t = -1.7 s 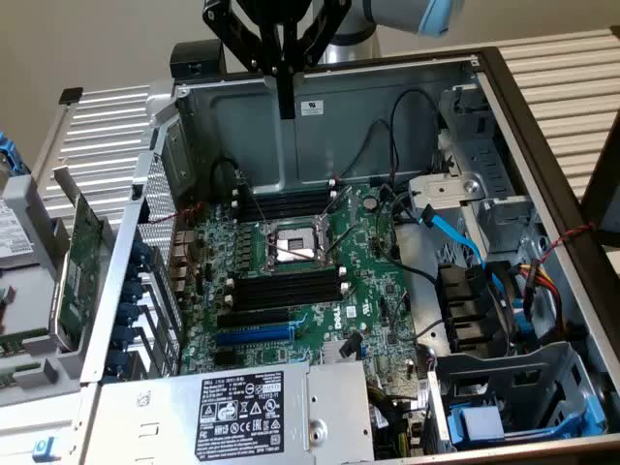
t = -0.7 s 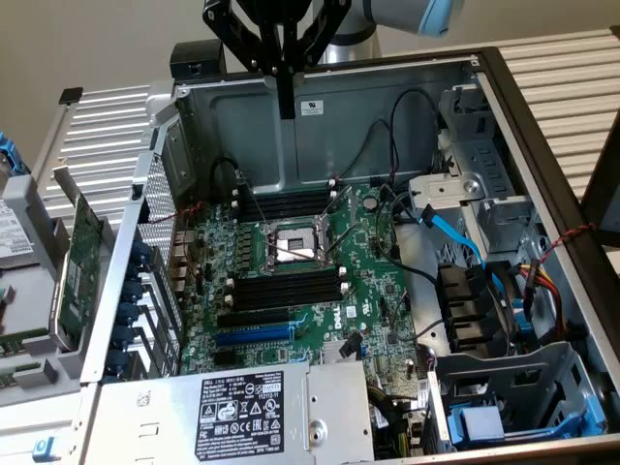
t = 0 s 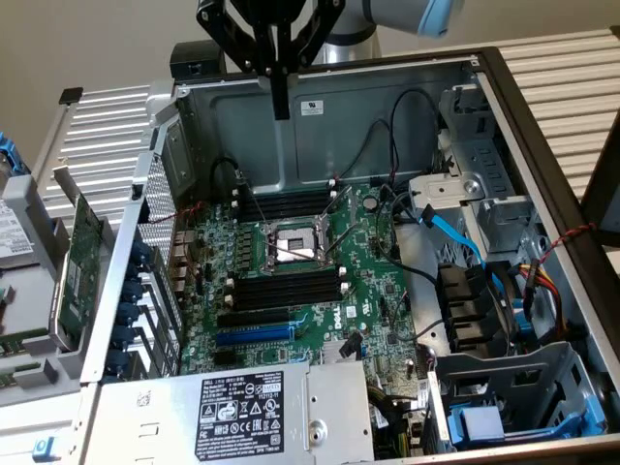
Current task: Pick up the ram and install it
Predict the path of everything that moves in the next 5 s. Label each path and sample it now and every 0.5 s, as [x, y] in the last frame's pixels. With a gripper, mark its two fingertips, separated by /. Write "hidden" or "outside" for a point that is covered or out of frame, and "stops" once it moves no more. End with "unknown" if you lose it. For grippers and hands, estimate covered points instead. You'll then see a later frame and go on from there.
black robot gripper: [278, 119]/[286, 118] [262, 121]/[269, 120] [244, 123]/[252, 122] [222, 127]/[230, 126] [200, 130]/[208, 129] [179, 133]/[187, 132] [157, 136]/[165, 135] [135, 141]/[143, 140] [116, 148]/[124, 147] [95, 152]/[102, 151] [72, 157]/[79, 156]

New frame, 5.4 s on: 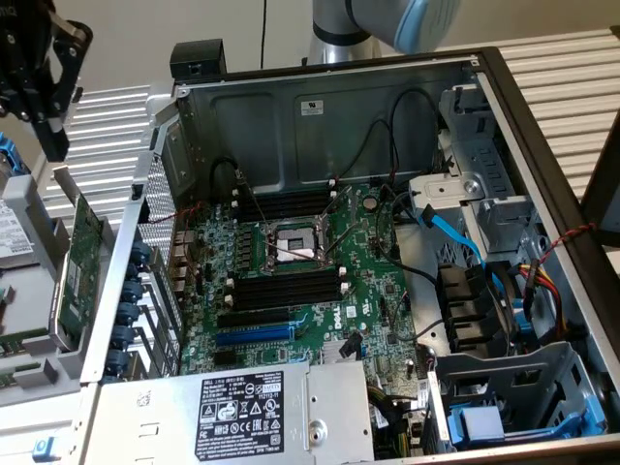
black robot gripper: [53, 161]/[61, 160] [28, 167]/[36, 165] outside outside outside outside outside outside outside outside outside

